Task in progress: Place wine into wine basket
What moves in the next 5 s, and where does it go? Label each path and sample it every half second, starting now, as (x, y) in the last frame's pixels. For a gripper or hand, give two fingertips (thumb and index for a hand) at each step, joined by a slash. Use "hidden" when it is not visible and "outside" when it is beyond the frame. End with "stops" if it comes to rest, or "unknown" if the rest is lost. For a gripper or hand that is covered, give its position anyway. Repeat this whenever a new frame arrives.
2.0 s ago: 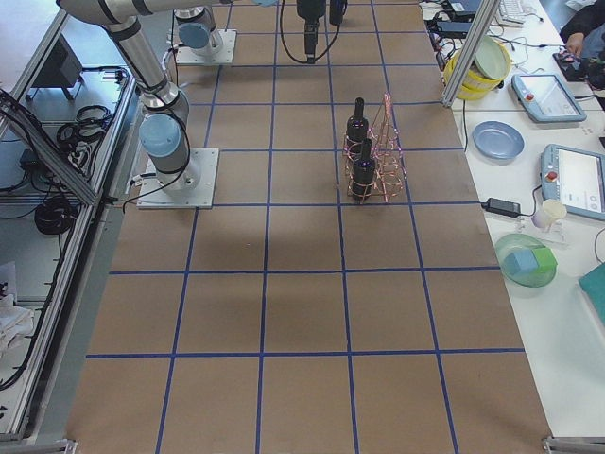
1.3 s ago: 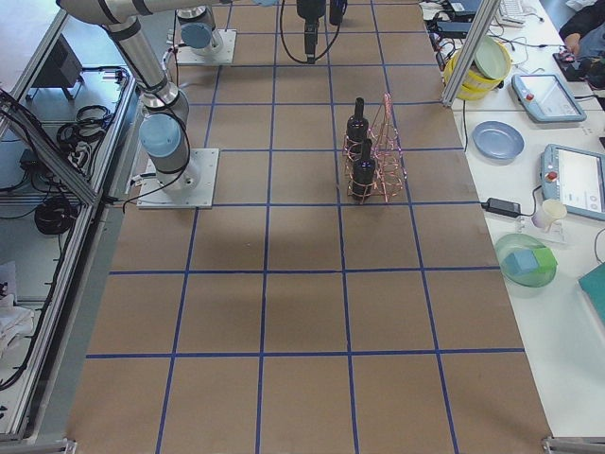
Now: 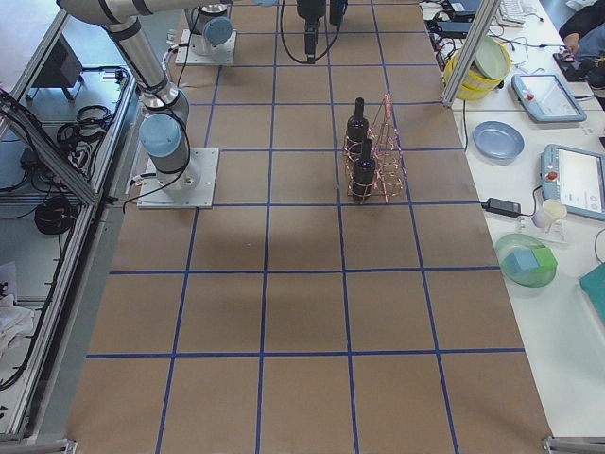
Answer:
dark wine bottle: (337, 6) (337, 6) (337, 6) (337, 6) (337, 6) (337, 6) (336, 6) (333, 6) (330, 6) (318, 22) (305, 41)
robot's left gripper: outside outside outside outside outside outside outside outside outside outside (293, 20)/(293, 25)

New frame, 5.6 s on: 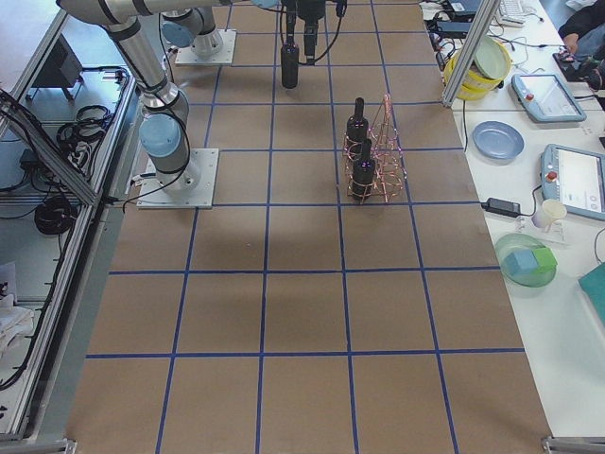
human hand: (568, 46)/(574, 53) (568, 46)/(574, 53) (568, 46)/(574, 53) (568, 46)/(574, 53) (568, 46)/(574, 53) (568, 46)/(574, 53) (568, 46)/(574, 53) (567, 43)/(572, 49) (556, 33)/(558, 38) (542, 21)/(539, 23) (527, 9)/(520, 8)
robot's left gripper: (289, 36)/(288, 41) (287, 43)/(287, 48) (284, 45)/(284, 50) (283, 46)/(283, 51) (283, 46)/(283, 51) (285, 39)/(284, 50) (296, 16)/(296, 28) outside outside stops
robot's right gripper: (314, 47)/(311, 65) (314, 47)/(311, 65) (314, 47)/(311, 65) (314, 47)/(311, 65) (313, 48)/(311, 66) (302, 67)/(300, 84) (297, 73)/(296, 91) (294, 58)/(291, 75) (295, 31)/(293, 47) (287, 31)/(284, 45) (283, 35)/(280, 49)

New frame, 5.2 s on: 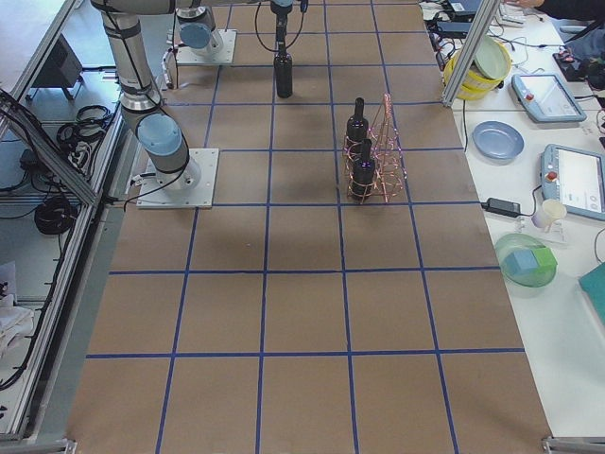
dark wine bottle: (284, 74) (289, 72) (295, 69) (301, 67) (318, 85) (335, 104) (349, 118) (356, 124) (364, 129) (369, 134) (369, 137)
robot's right gripper: (284, 36)/(282, 50) (283, 44)/(283, 51) (284, 46)/(284, 51) (299, 39)/(299, 44) (317, 50)/(318, 56) (333, 73)/(335, 80) (359, 84)/(361, 92) (373, 95)/(376, 103) (373, 101)/(376, 109) stops

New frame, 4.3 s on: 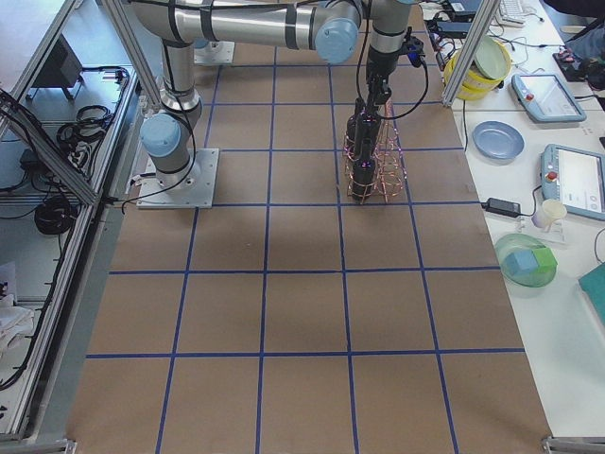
dark wine bottle: (369, 133) (369, 136) (368, 140) (367, 146) (365, 149) stops
robot's right gripper: (371, 102)/(374, 109) (370, 103)/(374, 110) (373, 110)/(377, 117) (374, 121)/(378, 128) (372, 122)/(376, 129) (368, 109)/(377, 125) (347, 79)/(357, 99) (320, 42)/(325, 61) (311, 39)/(315, 57) (320, 50)/(324, 69) (321, 50)/(321, 69)

